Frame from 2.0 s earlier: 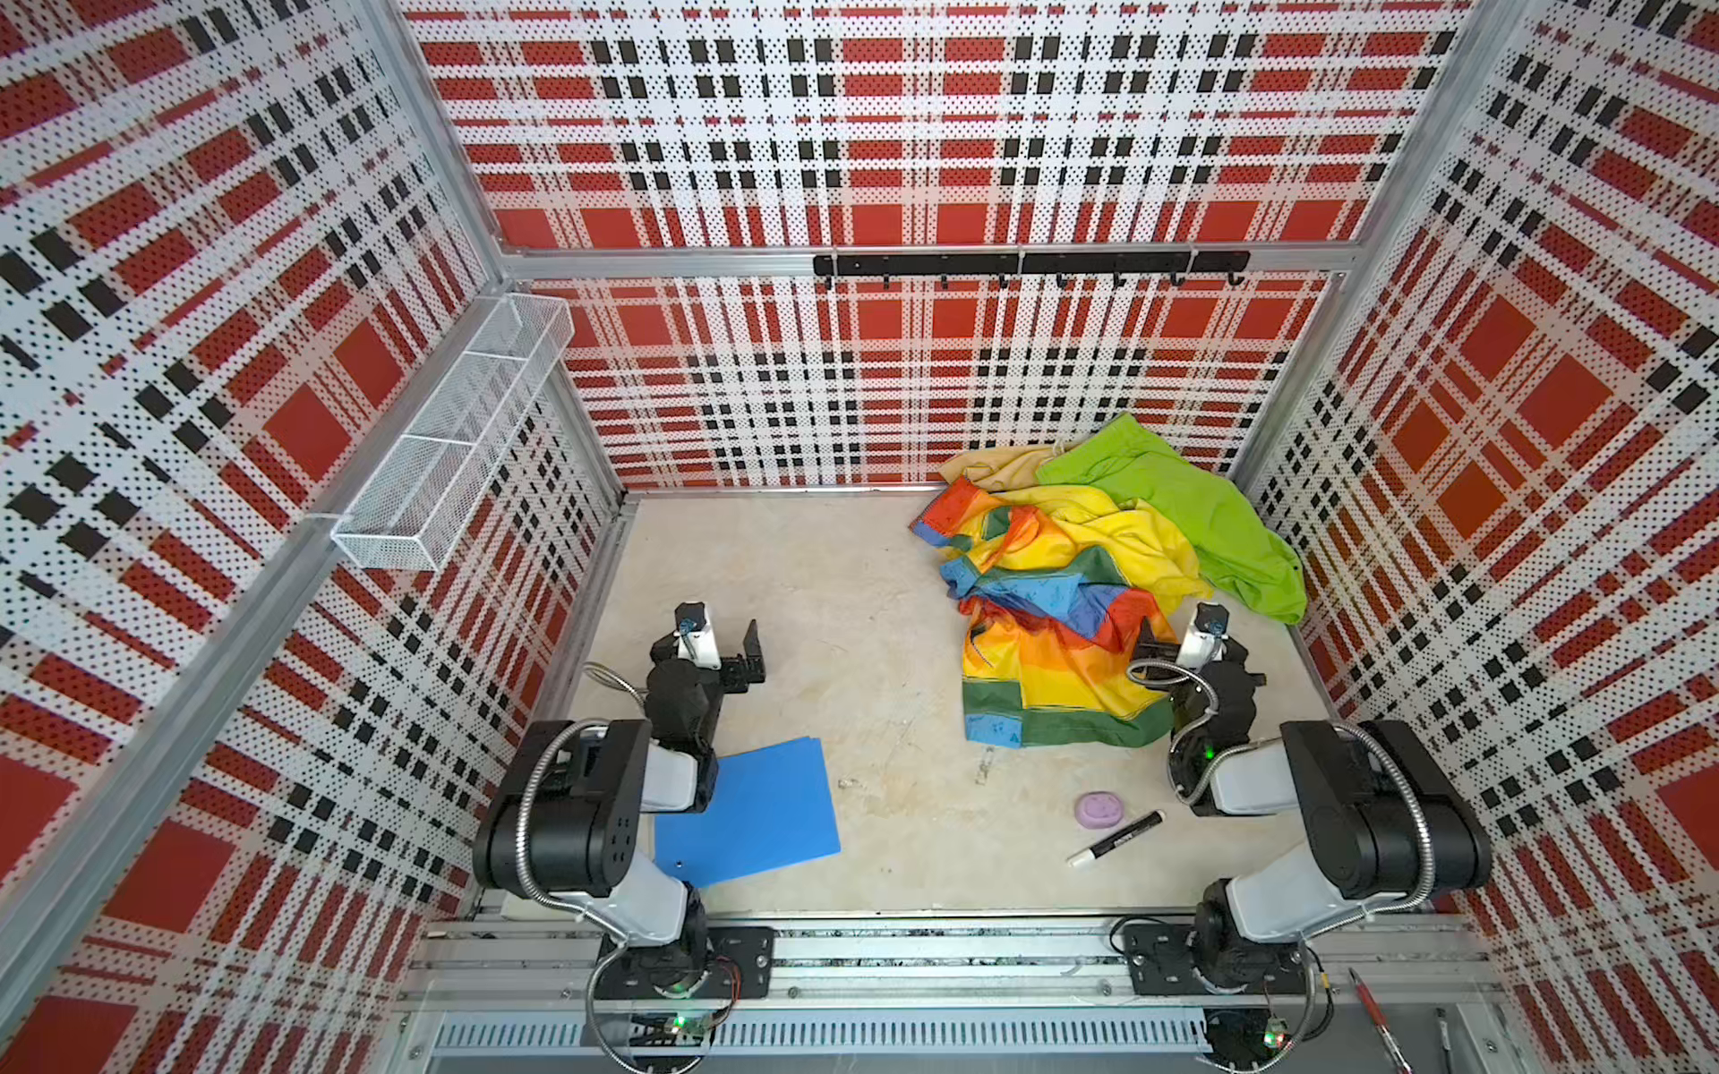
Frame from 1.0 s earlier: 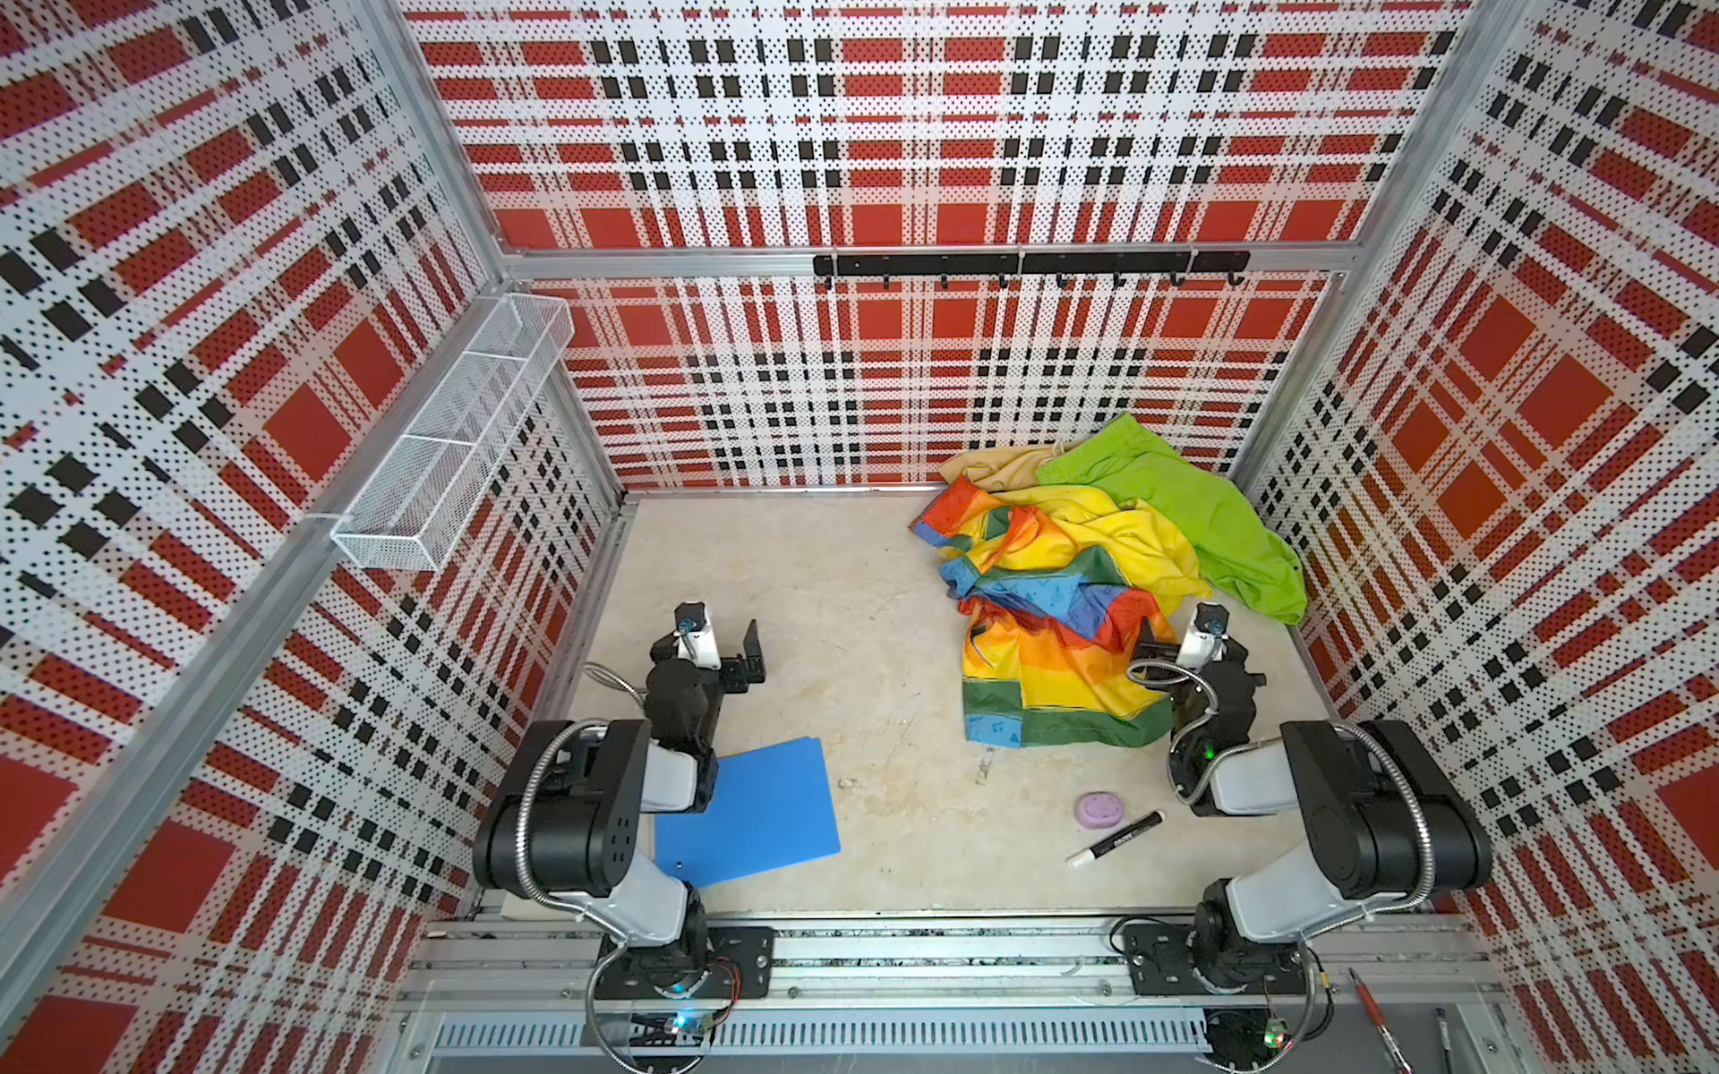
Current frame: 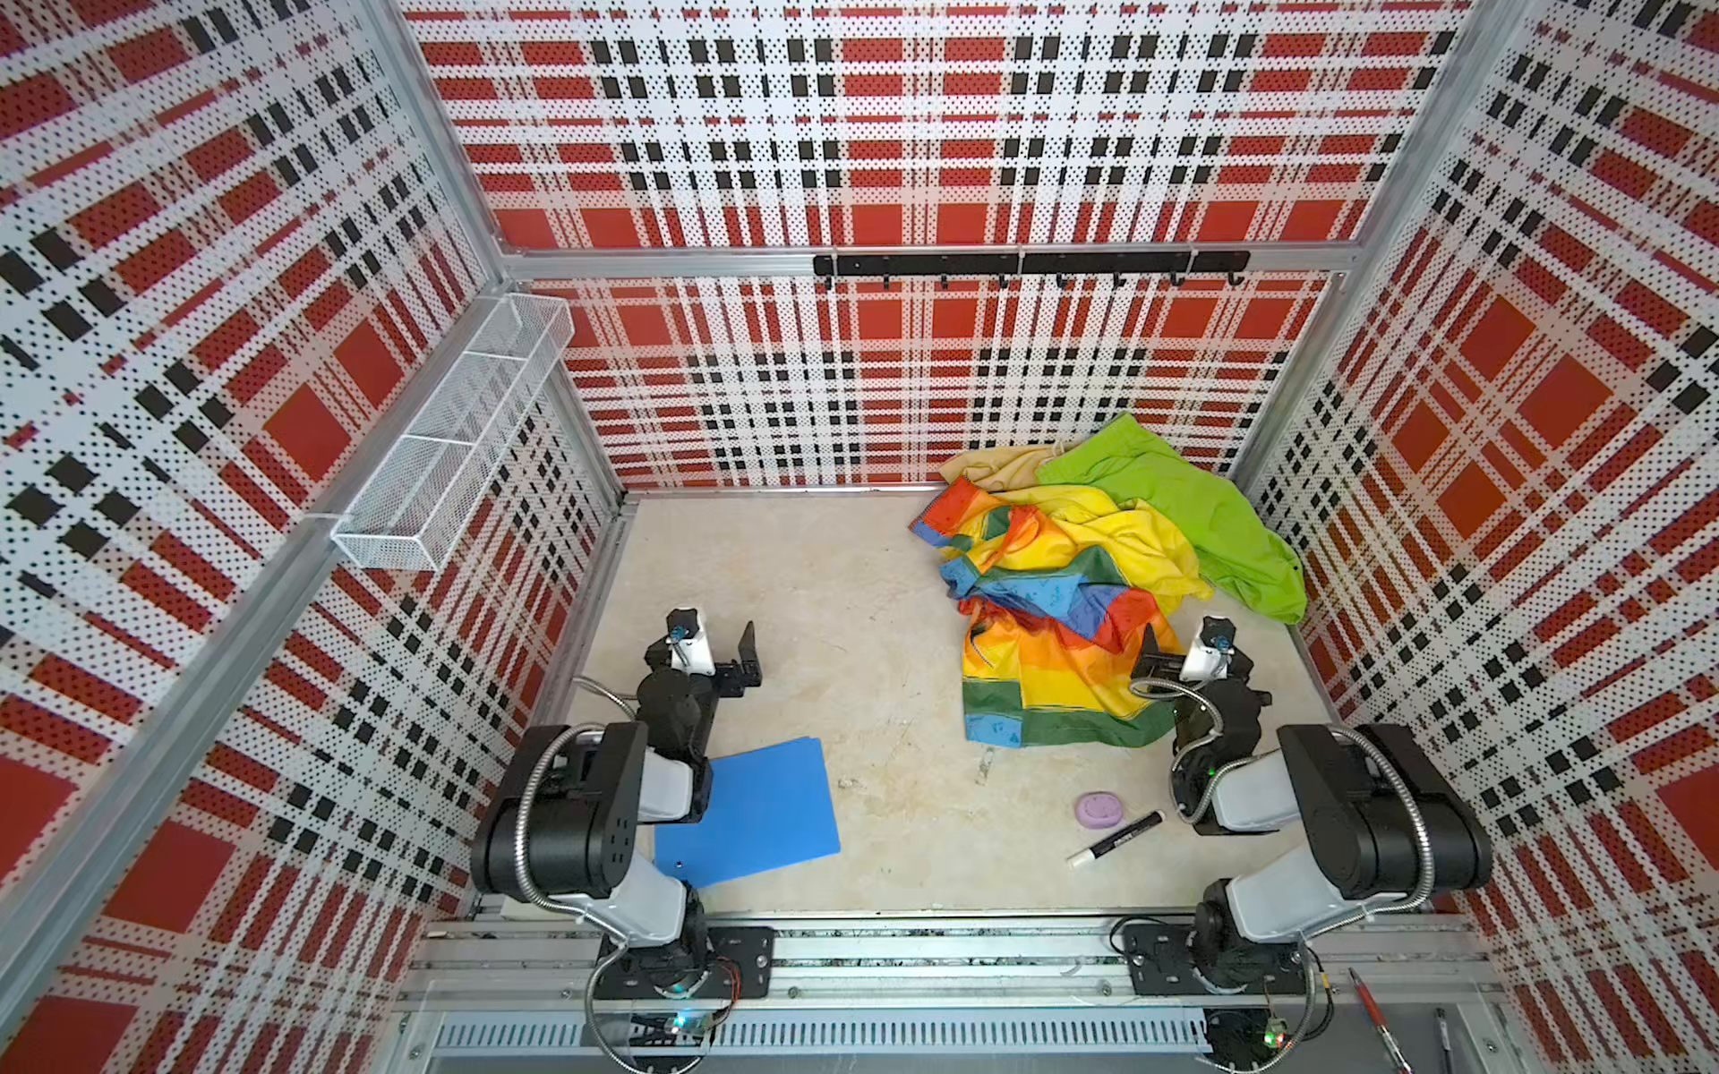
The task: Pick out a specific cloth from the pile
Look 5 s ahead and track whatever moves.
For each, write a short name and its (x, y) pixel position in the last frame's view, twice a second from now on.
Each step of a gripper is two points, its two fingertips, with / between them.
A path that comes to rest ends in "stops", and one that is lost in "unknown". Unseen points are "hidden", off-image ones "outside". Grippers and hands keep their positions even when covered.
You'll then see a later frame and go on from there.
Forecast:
rainbow striped cloth: (1061, 609) (1061, 609) (1061, 609) (1061, 609) (1061, 609) (1064, 585) (1070, 549) (1076, 572) stops
left gripper: (671, 626)/(749, 620) (695, 599)/(780, 594) (767, 604)/(831, 603) (809, 632)/(864, 639) (819, 646)/(871, 654) (826, 654)/(877, 662) (833, 661)/(884, 669) (837, 665)/(888, 673) (840, 668)/(891, 674) (896, 639)/(936, 648) (970, 607)/(991, 623)
right gripper: (1149, 626)/(1233, 634) (1159, 592)/(1249, 602) (1101, 570)/(1168, 564) (1063, 592)/(1109, 575) (1016, 607)/(1044, 590) (1030, 568)/(1048, 556) (1081, 502)/(1094, 496) (1059, 540)/(1074, 527) (1039, 557)/(1060, 536) (1066, 595)/(1108, 579) (1093, 620)/(1149, 609)

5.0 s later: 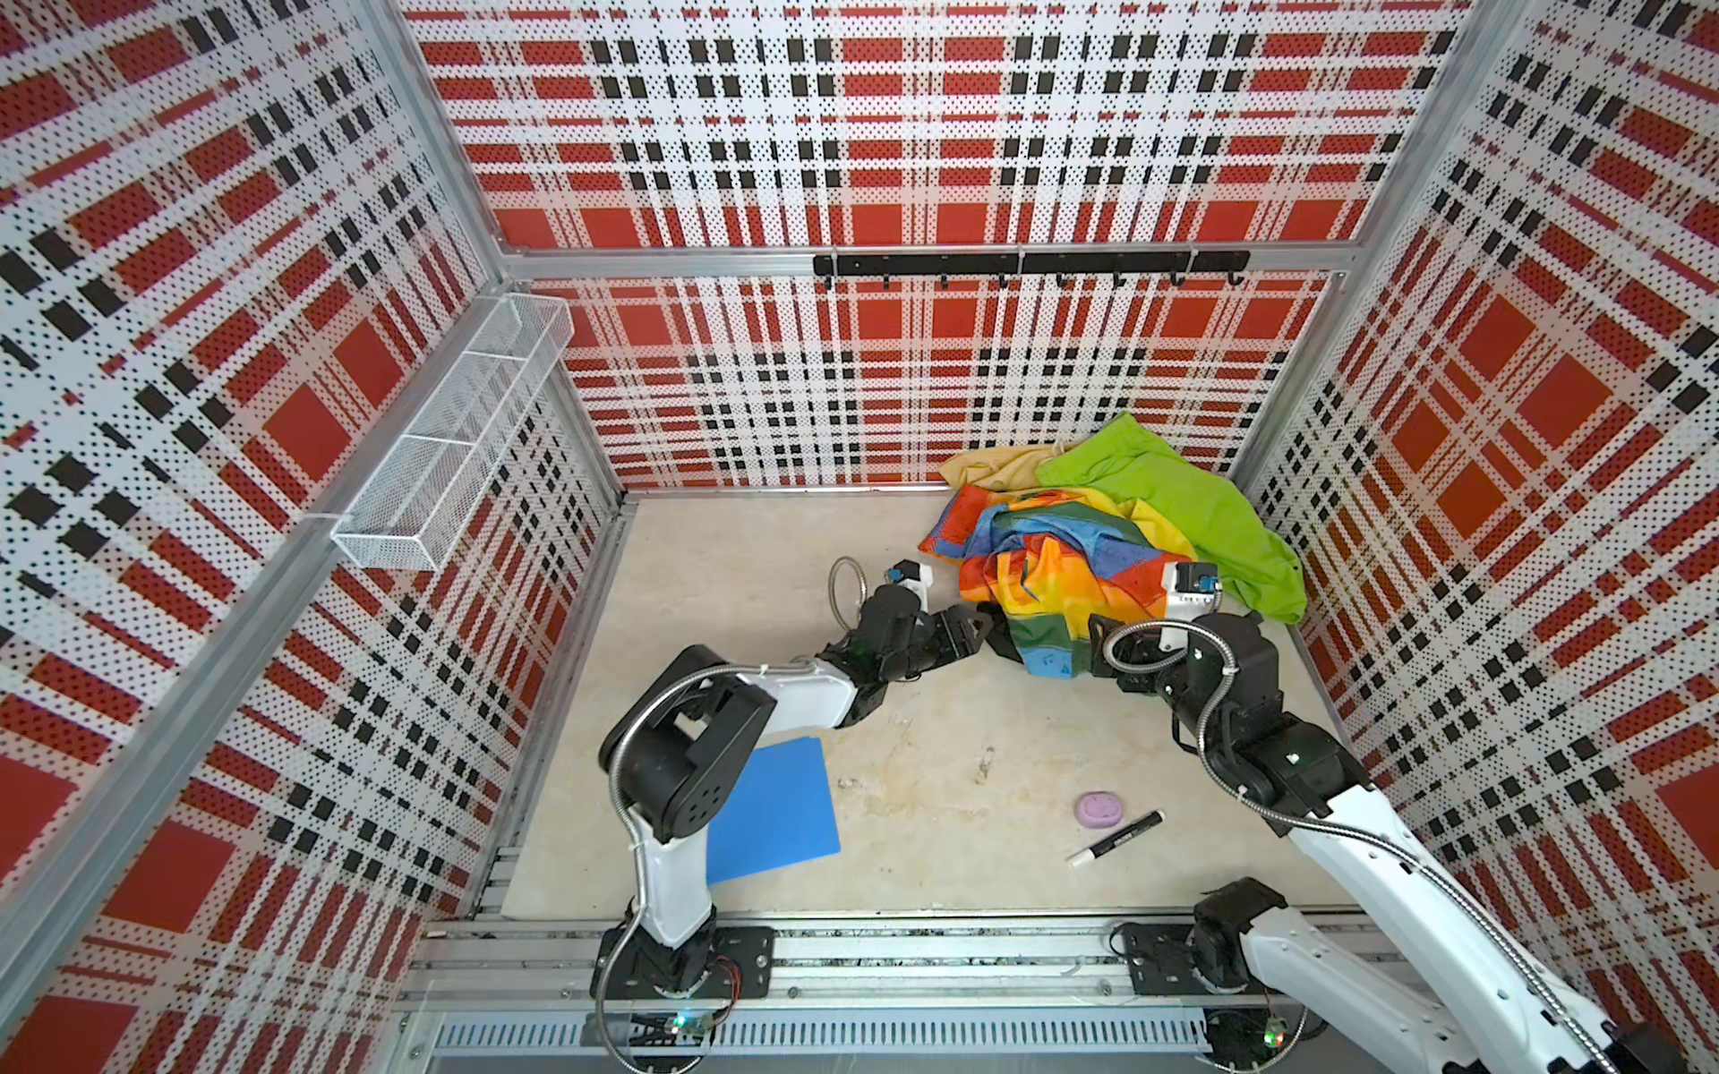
black cloth: (1045, 623) (1045, 623) (1045, 620) (1053, 609) (1058, 596) (1048, 588) (1012, 574) (1015, 570) (1023, 544) (1010, 499) (910, 467)
rainbow striped cloth: (1072, 575) (1072, 575) (1072, 575) (1088, 564) (1112, 553) (1131, 553) (1114, 586) (1104, 604) (1096, 613) (1087, 615) (1081, 613)
left gripper: (970, 607)/(991, 623) (978, 609)/(997, 626) (983, 609)/(994, 620) (1002, 567)/(1010, 577) (1026, 532)/(1034, 542) (1037, 494)/(1045, 505) (1037, 435)/(1045, 445) (1045, 400)/(1053, 410) (1028, 355)/(1036, 366) (997, 309)/(1003, 322) (869, 279)/(875, 293)
right gripper: (1093, 620)/(1149, 609) (1099, 623)/(1158, 612) (1101, 626)/(1160, 615) (1101, 626)/(1160, 615) (1101, 628)/(1160, 618) (1101, 636)/(1160, 623) (1101, 636)/(1160, 623) (1101, 636)/(1160, 623) (1101, 642)/(1160, 628) (1099, 642)/(1158, 629) (1065, 644)/(1120, 625)

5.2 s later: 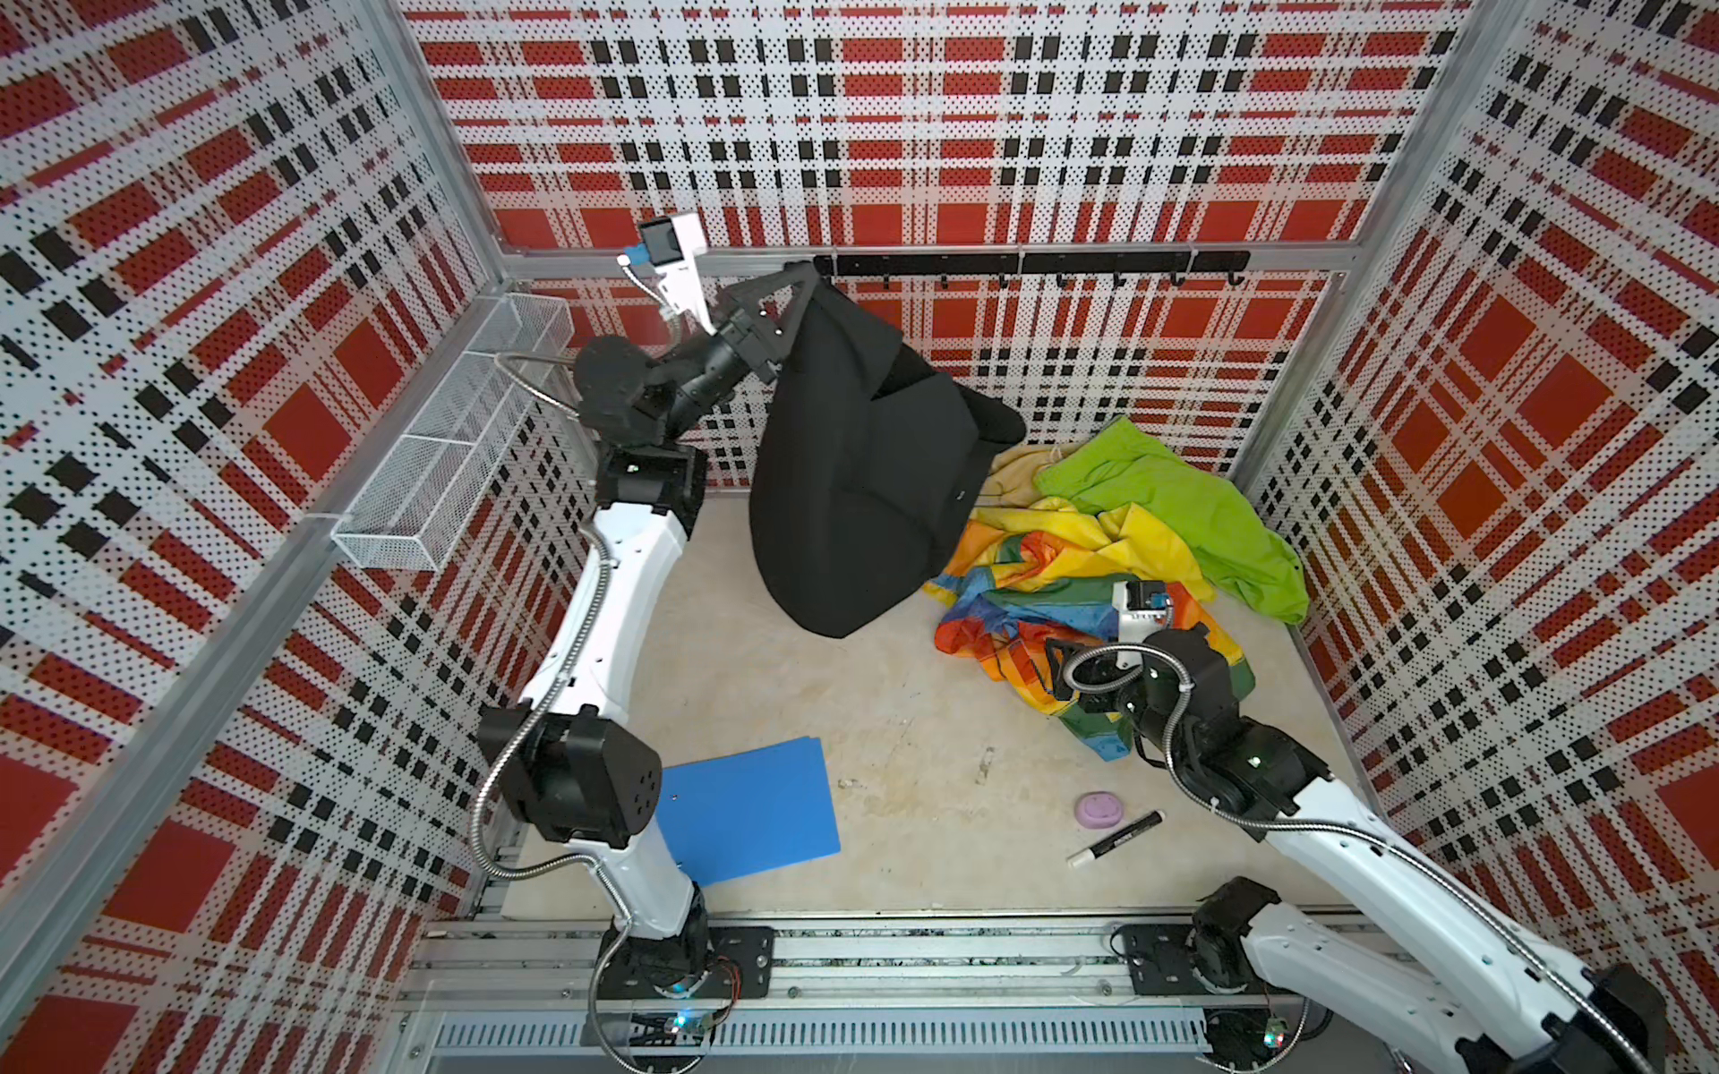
black cloth: (862, 456) (710, 502) (726, 554) (744, 541) (737, 554) (727, 591) (722, 615) stops
left gripper: (808, 268)/(814, 282) (699, 347)/(707, 359) (711, 428)/(719, 439) (696, 380)/(704, 393) (651, 408)/(660, 420) (671, 480)/(681, 492) (727, 500)/(739, 518) (753, 480)/(765, 511) (776, 488)/(787, 529) (752, 519)/(762, 558) (747, 556)/(753, 587)
right gripper: (1048, 644)/(1101, 623) (998, 638)/(1049, 616) (995, 635)/(1048, 613) (994, 634)/(1048, 612) (992, 635)/(1044, 614) (991, 636)/(1042, 615) (992, 636)/(1043, 615) (997, 635)/(1049, 615) (1001, 634)/(1055, 615) stops

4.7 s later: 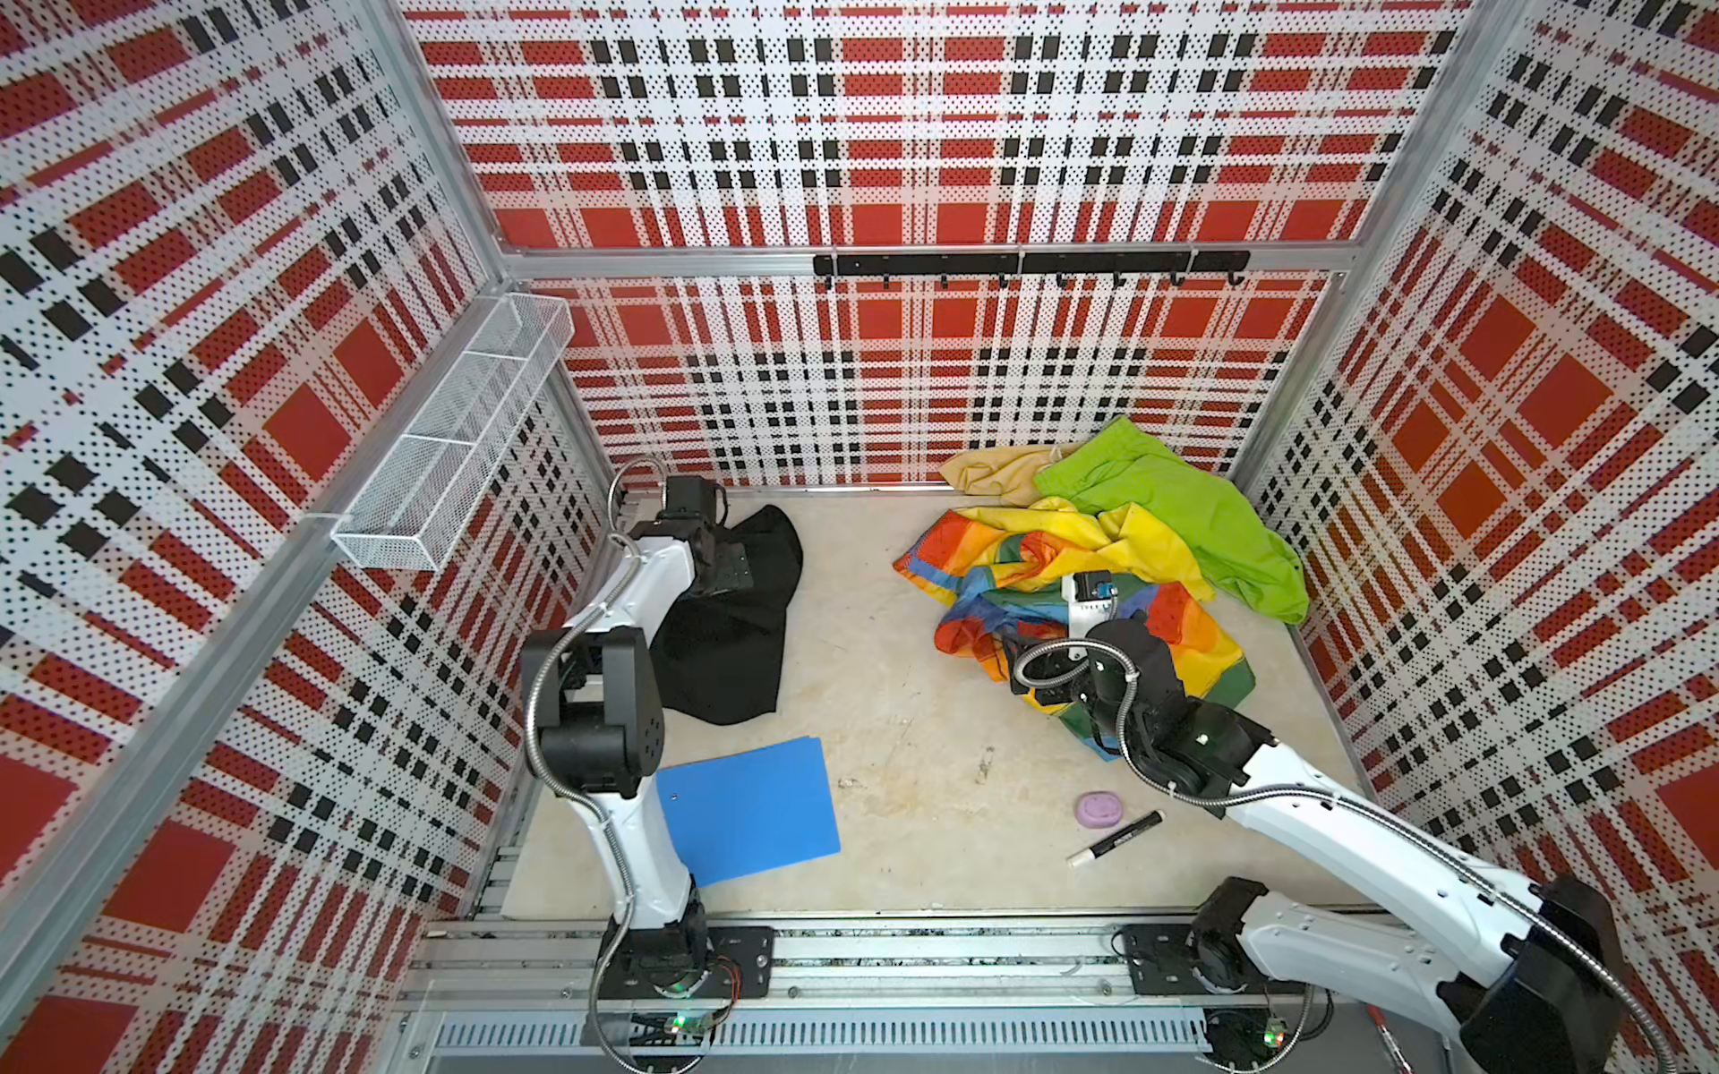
left gripper: (741, 548)/(749, 583) (751, 562)/(755, 591) (748, 550)/(750, 577) (735, 549)/(738, 574) (750, 513)/(762, 556) (750, 563)/(765, 614) (714, 607)/(756, 639) (692, 619)/(755, 631) (683, 625)/(755, 624) stops
right gripper: (1005, 639)/(1058, 620) (1011, 643)/(1066, 624) (1016, 644)/(1073, 626) (1018, 644)/(1074, 626) (1018, 644)/(1074, 626) (1037, 637)/(1105, 621) (1091, 634)/(1165, 627) (1127, 629)/(1207, 630) (1148, 624)/(1233, 627) (1172, 621)/(1260, 630) (1168, 626)/(1254, 635)

